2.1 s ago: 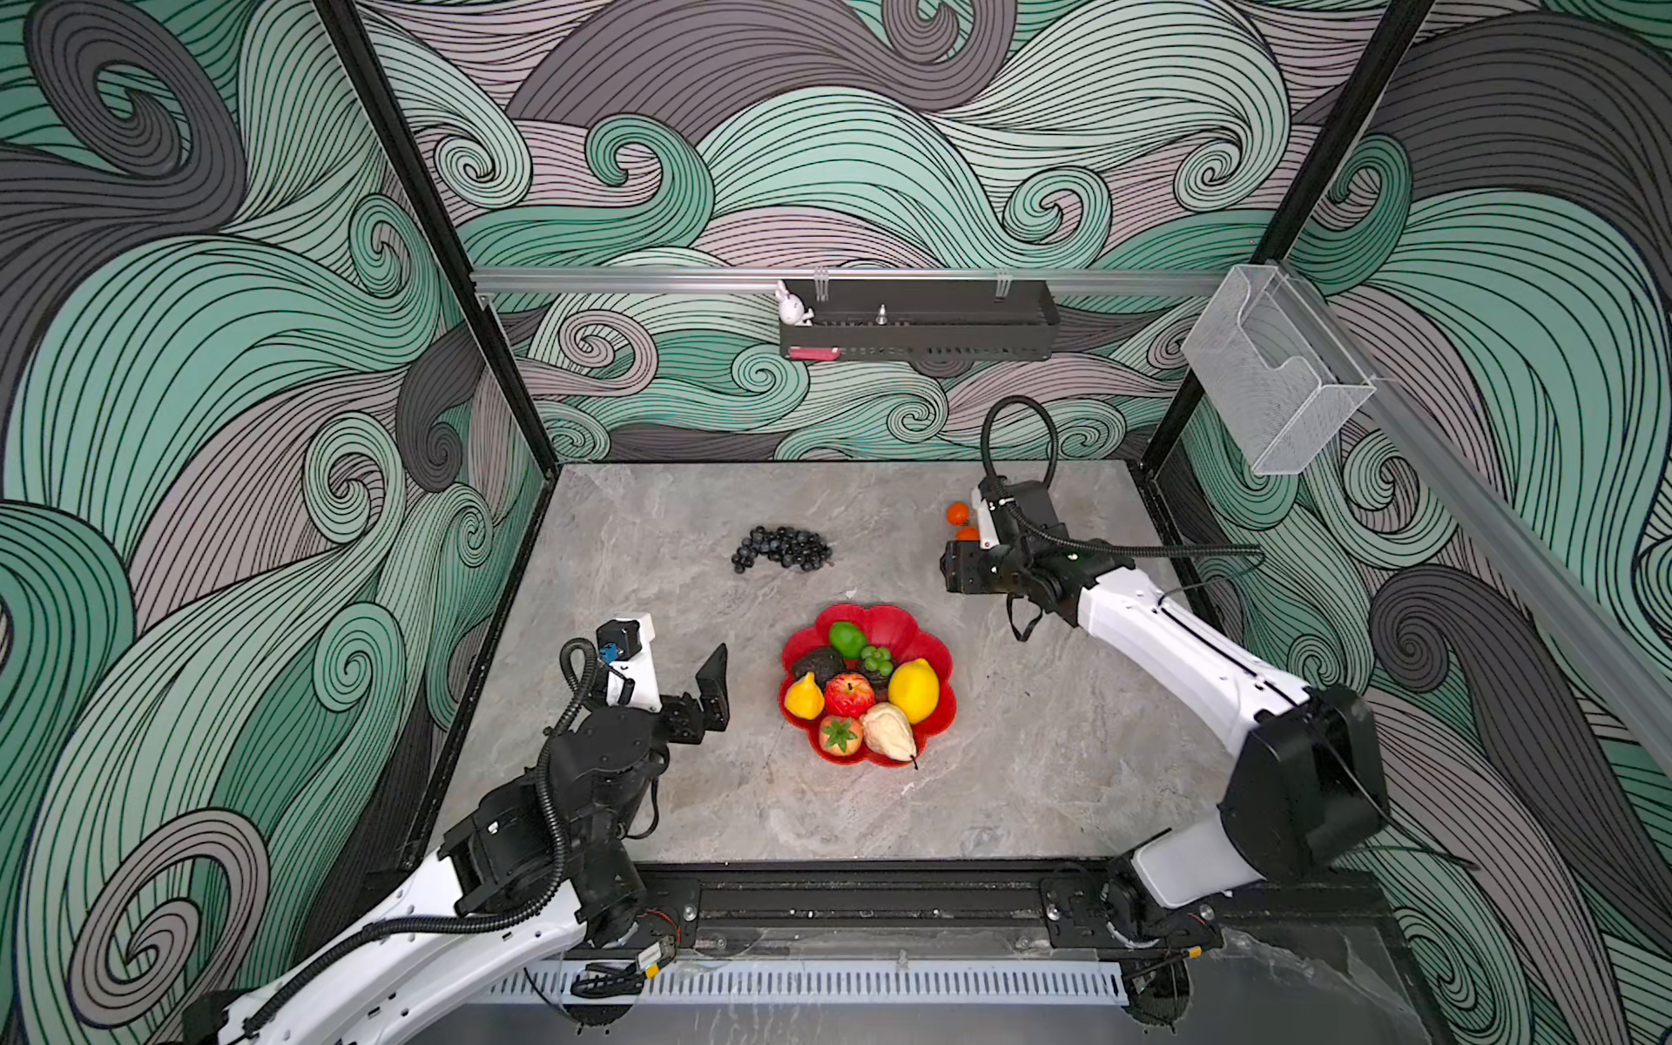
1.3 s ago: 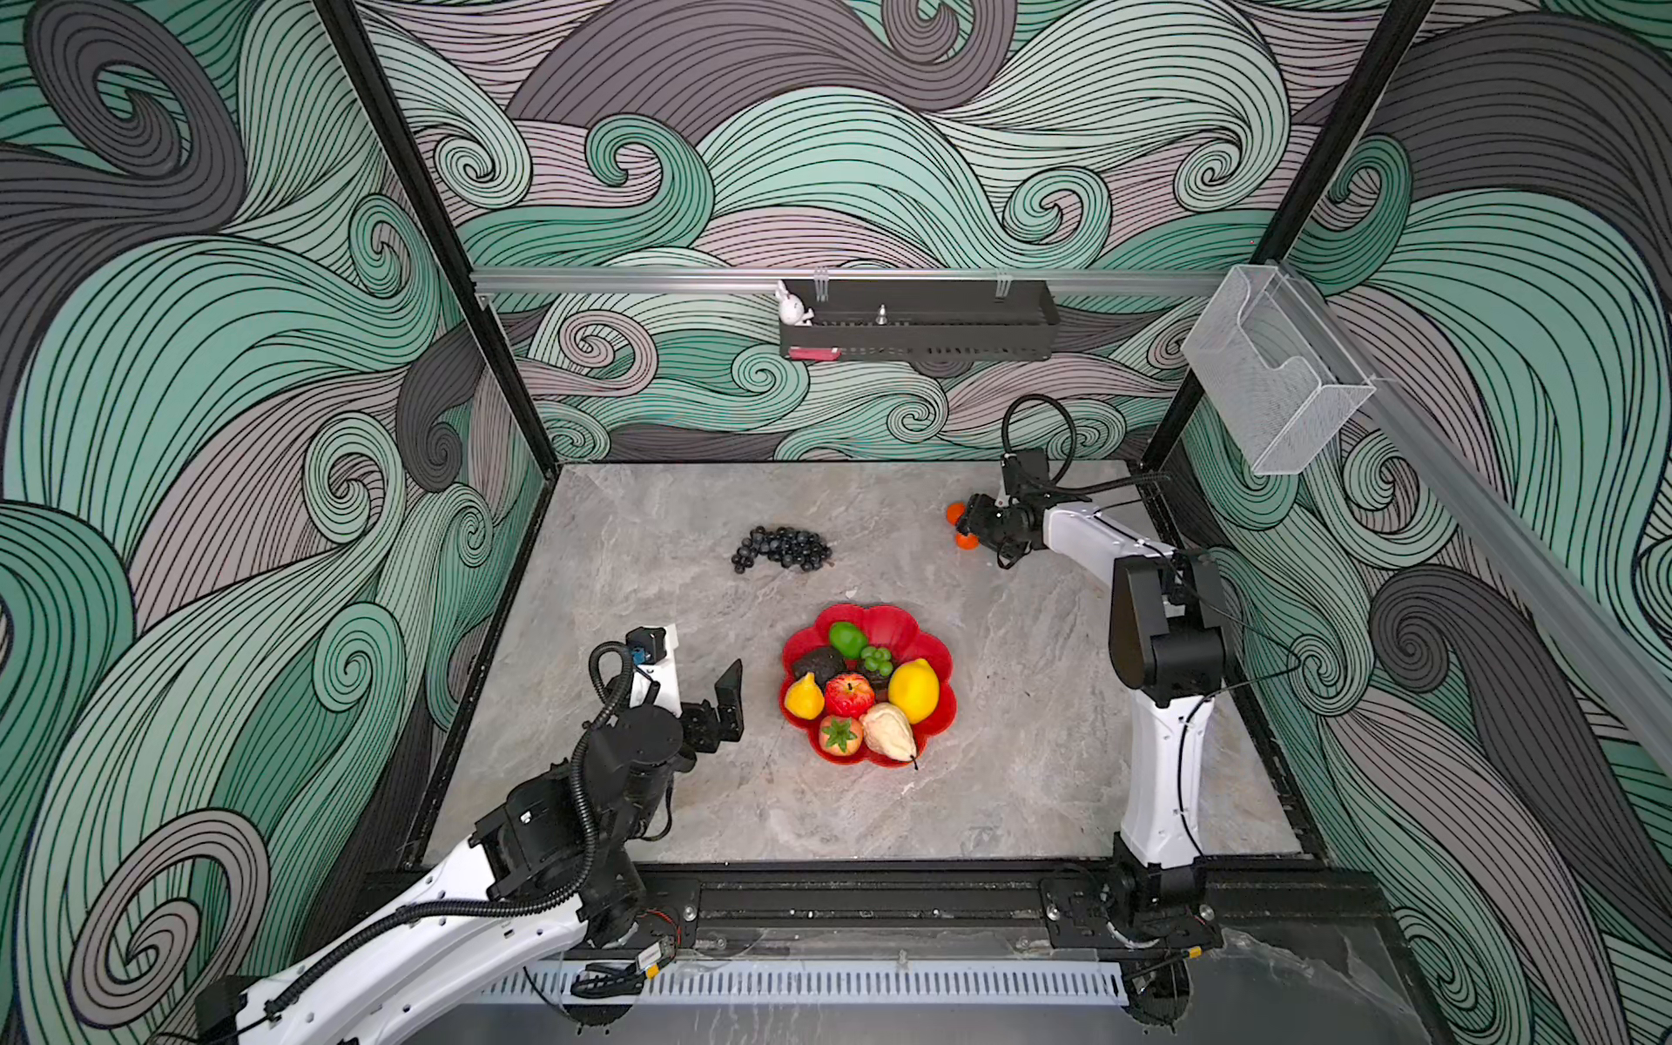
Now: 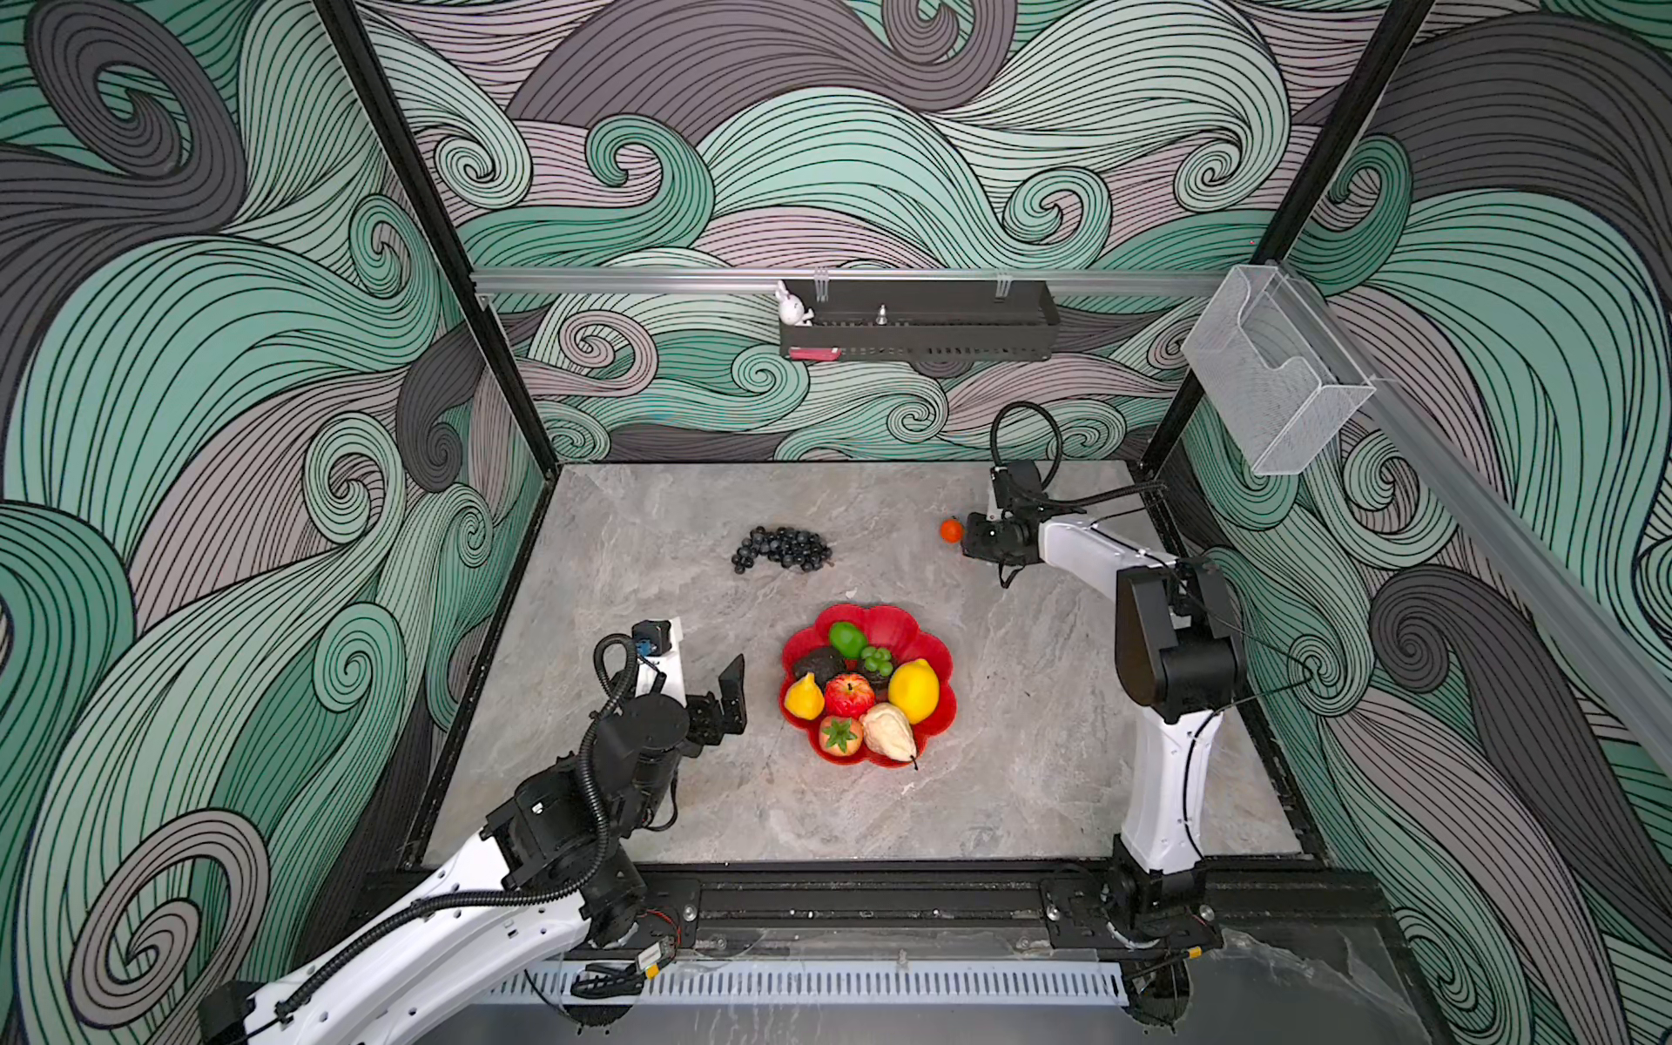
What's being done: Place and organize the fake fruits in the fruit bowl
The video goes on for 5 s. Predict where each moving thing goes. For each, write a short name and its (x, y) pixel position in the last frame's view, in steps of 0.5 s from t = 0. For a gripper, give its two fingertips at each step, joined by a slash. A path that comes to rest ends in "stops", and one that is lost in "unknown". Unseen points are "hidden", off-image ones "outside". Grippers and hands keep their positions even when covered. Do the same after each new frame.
pair of small oranges on a stem: (959, 533) (918, 554) (887, 580) (872, 613) (860, 640) (857, 644) (855, 645) (852, 645) (843, 651) (857, 667) (878, 680)
robot's left gripper: (669, 656)/(742, 658) (679, 642)/(752, 645) (737, 594)/(799, 599) (798, 622)/(832, 627) (804, 628)/(831, 631) (812, 632)/(831, 633) (820, 635)/(828, 635) (826, 637)/(828, 637) (825, 643)/(827, 643) (842, 661)/(843, 662) (873, 669)/(875, 669)
robot's right gripper: (963, 540)/(985, 545) (936, 559)/(960, 552) (890, 605)/(912, 587) (871, 643)/(891, 620) (867, 652)/(885, 628) (864, 656)/(882, 632) (864, 656)/(882, 632) (864, 655)/(883, 632) (879, 666)/(921, 626) (932, 685)/(987, 656) (946, 680)/(1005, 658)

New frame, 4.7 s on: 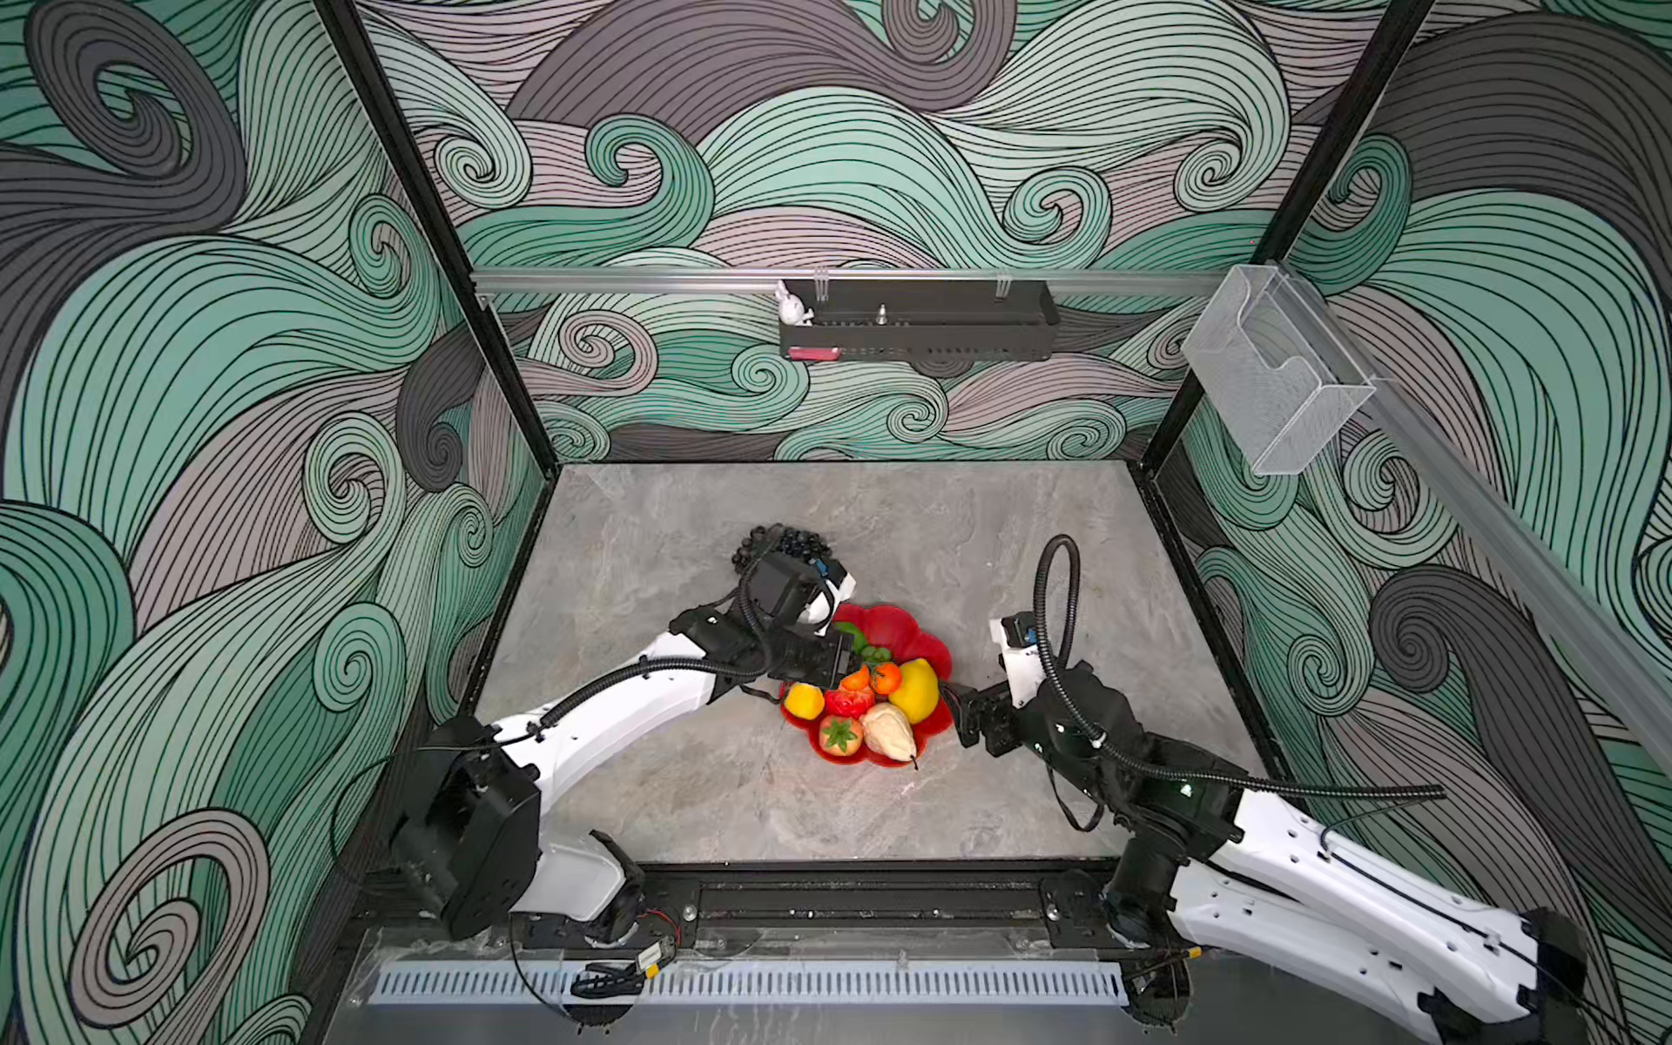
robot's left gripper: (858, 665)/(860, 666) (871, 668)/(873, 669) (860, 674)/(862, 675) (854, 679)/(866, 683) (840, 673)/(860, 678) (784, 589)/(812, 587) (718, 632)/(758, 620) (673, 683)/(717, 666) stops
robot's right gripper: (940, 684)/(998, 660) (946, 682)/(1006, 660) (944, 683)/(1003, 662) (943, 684)/(1002, 663) (943, 684)/(1002, 663) (944, 683)/(1006, 662) (895, 583)/(942, 579) (840, 566)/(869, 557) (832, 572)/(850, 561) (827, 564)/(843, 553) (826, 561)/(840, 550)

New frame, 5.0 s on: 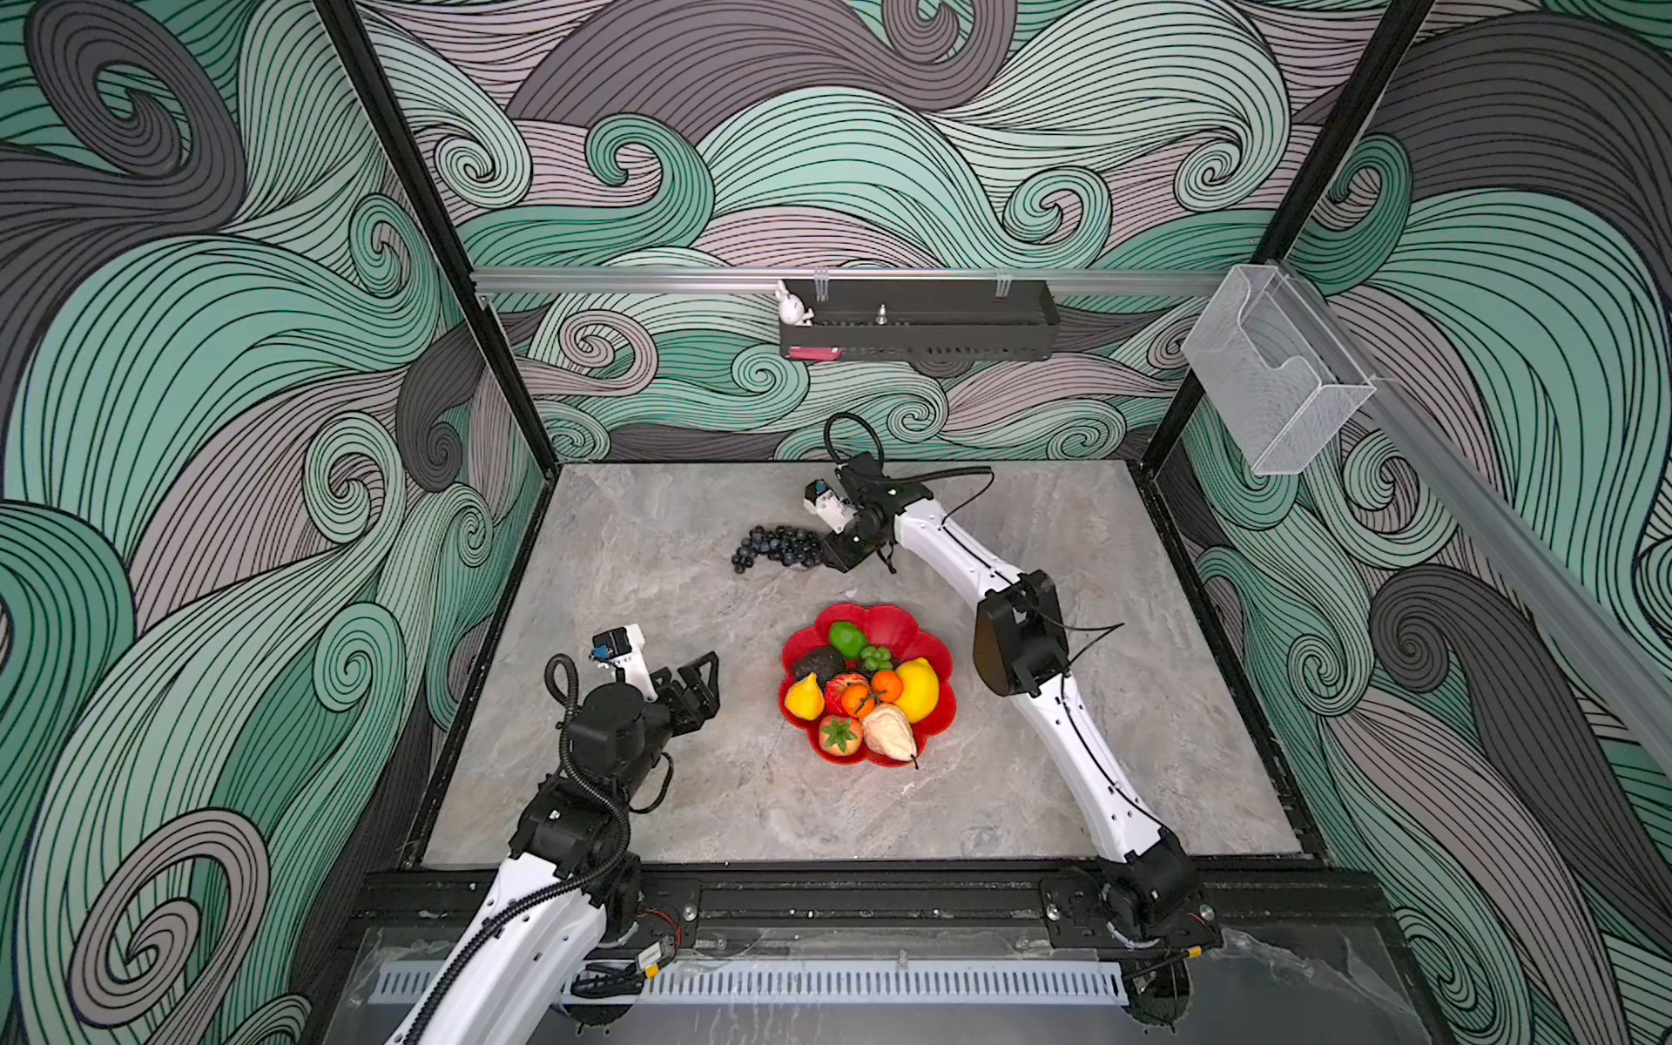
robot's left gripper: (670, 672)/(714, 657) (671, 674)/(715, 659) (671, 674)/(715, 658) (673, 679)/(718, 663) (672, 680)/(717, 664) (700, 620)/(741, 596) (759, 576)/(784, 555) (775, 556)/(794, 538) stops
robot's right gripper: (826, 561)/(840, 550) (815, 570)/(826, 559) (815, 570)/(816, 569) (823, 580)/(824, 579) (828, 561)/(829, 560) (823, 583)/(831, 578) stops

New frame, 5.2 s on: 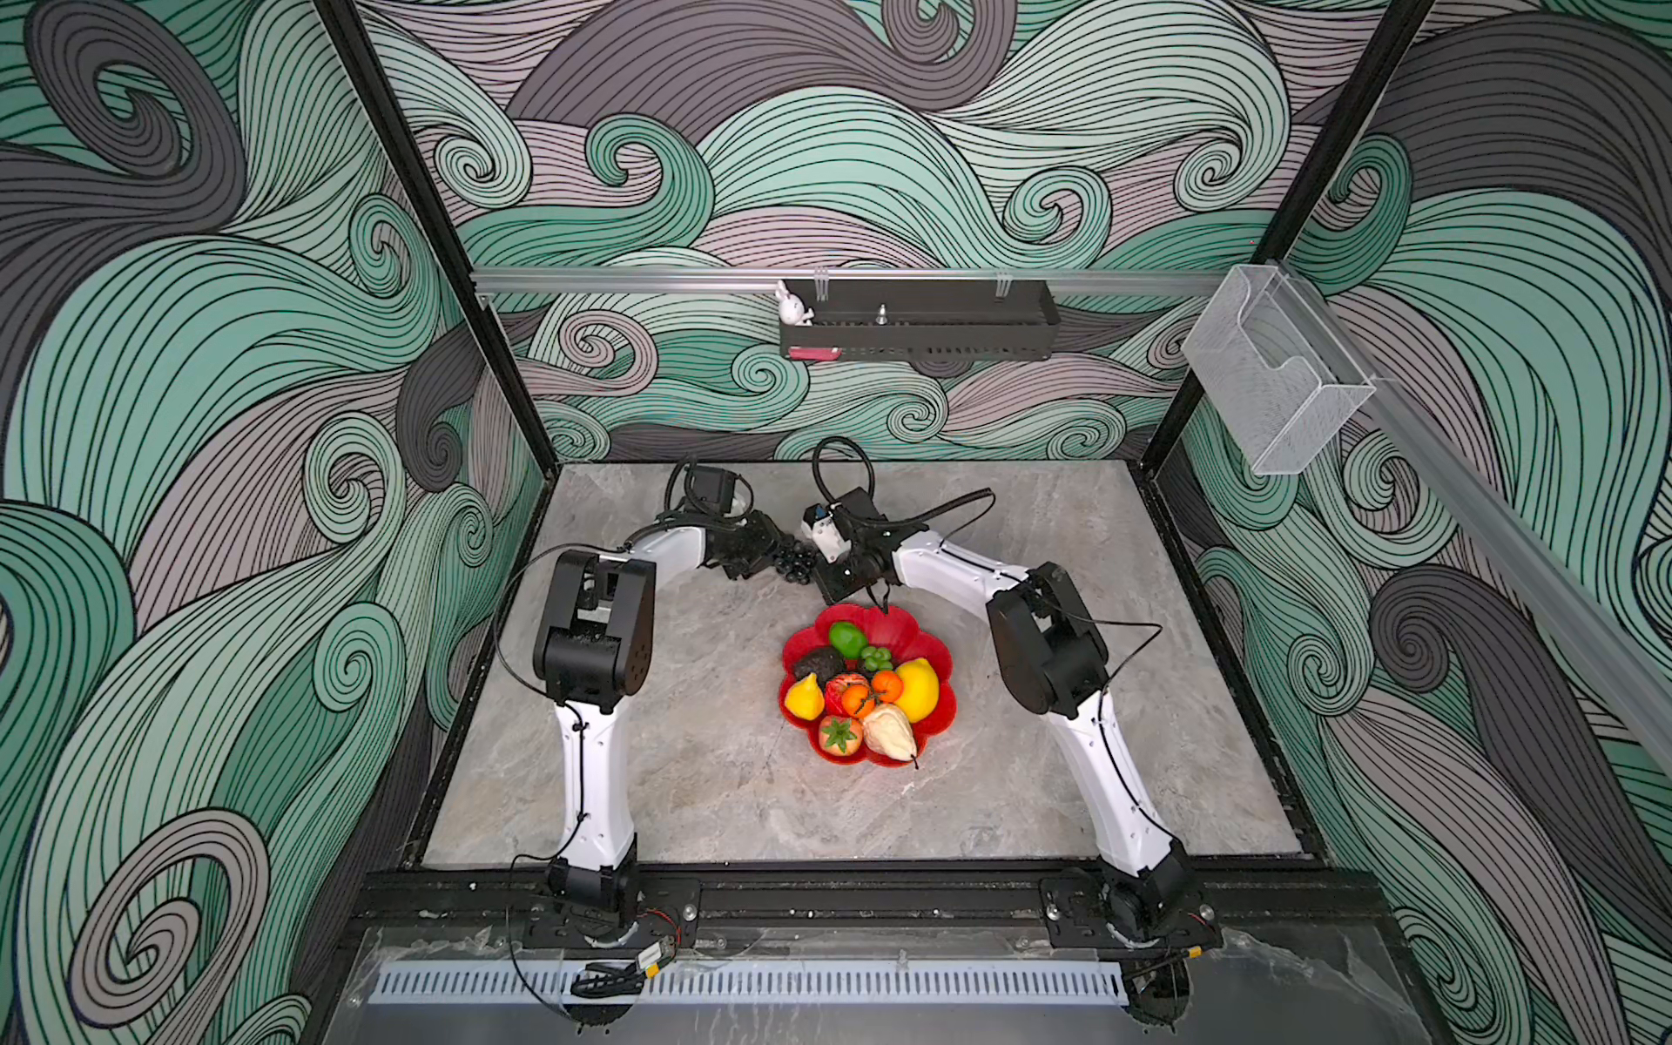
bunch of dark grapes: (778, 556) (783, 556) (796, 563) (817, 561) (835, 547) (860, 562) (870, 588) (881, 618) (891, 633) stops
robot's left gripper: (775, 560)/(793, 544) (778, 565)/(798, 547) (769, 574)/(792, 554) (744, 606)/(771, 588) (735, 622)/(765, 607) (733, 625)/(764, 610) (736, 632)/(765, 615) (734, 638)/(764, 621) stops
robot's right gripper: (821, 583)/(822, 582) (827, 567)/(828, 566) (832, 564)/(834, 563) (837, 546)/(838, 545) (847, 524)/(848, 523) (873, 528)/(875, 527) (883, 575)/(885, 574) (896, 621)/(898, 620) (922, 643)/(924, 643) (941, 667)/(943, 666) (929, 673)/(931, 673)

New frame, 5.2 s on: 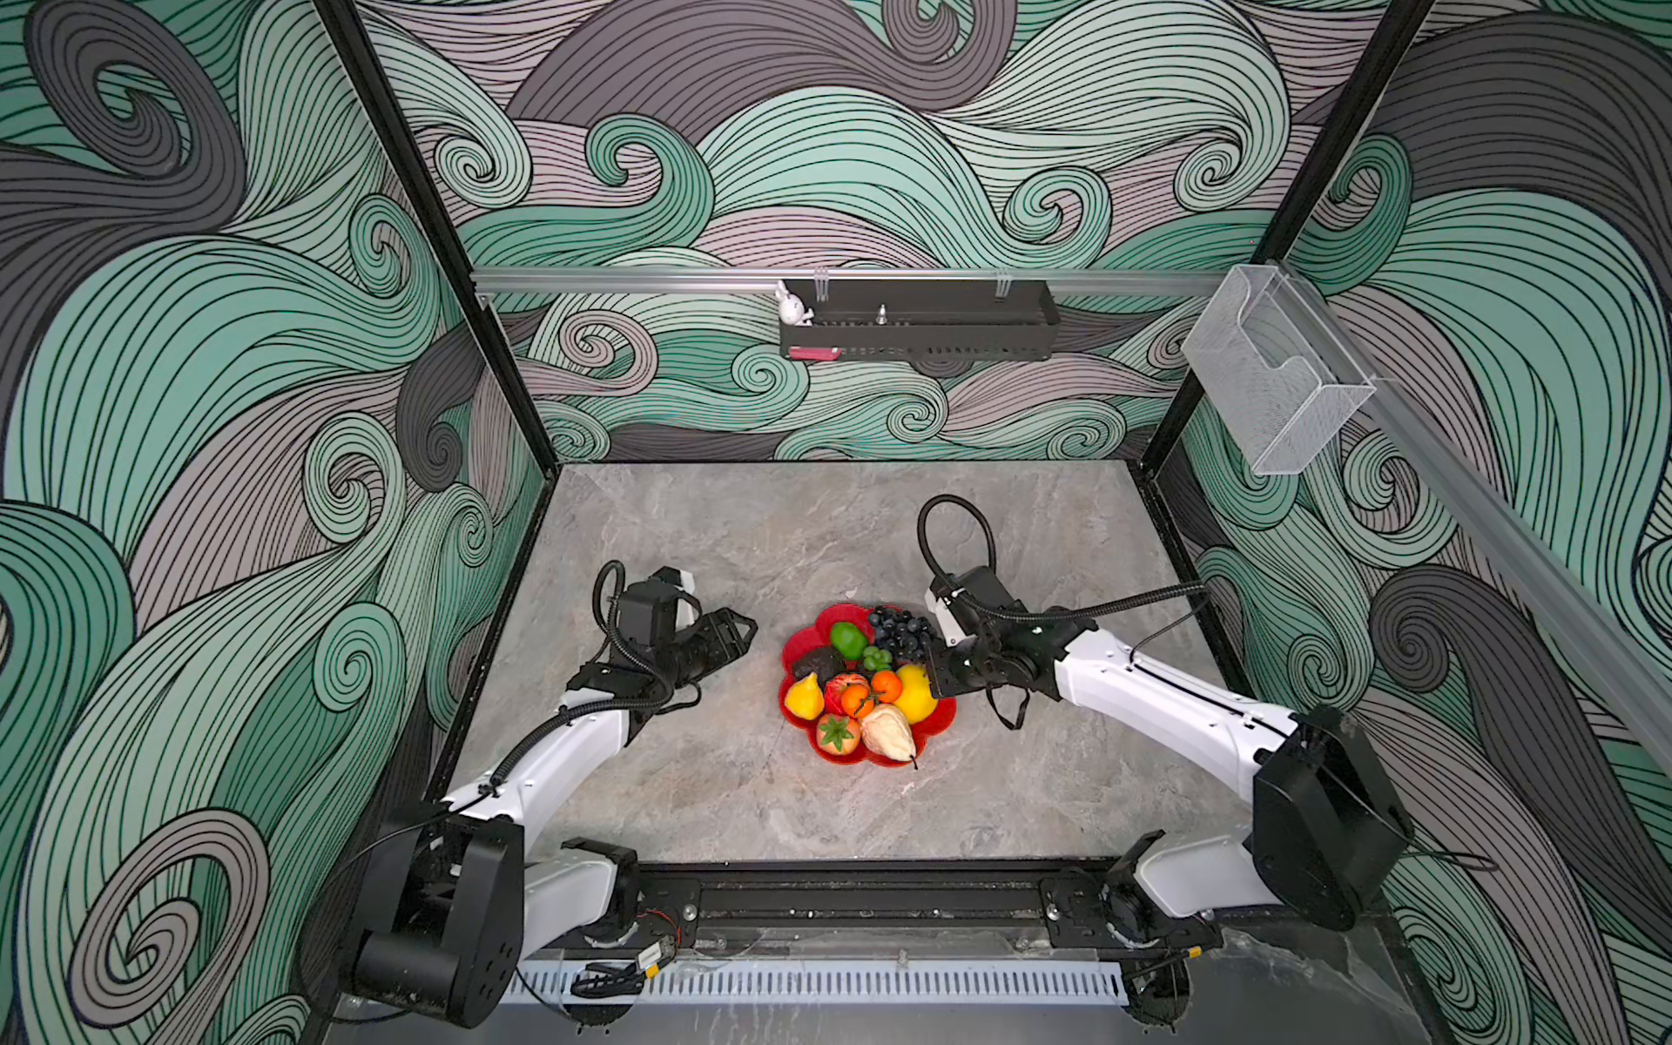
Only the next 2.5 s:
robot's left gripper: (725, 644)/(756, 626) (705, 609)/(739, 590) (617, 597)/(679, 567) (587, 614)/(651, 603) stops
robot's right gripper: (930, 674)/(932, 674) (941, 648)/(977, 642) (1043, 583)/(1100, 597) (1048, 602)/(1113, 607) stops

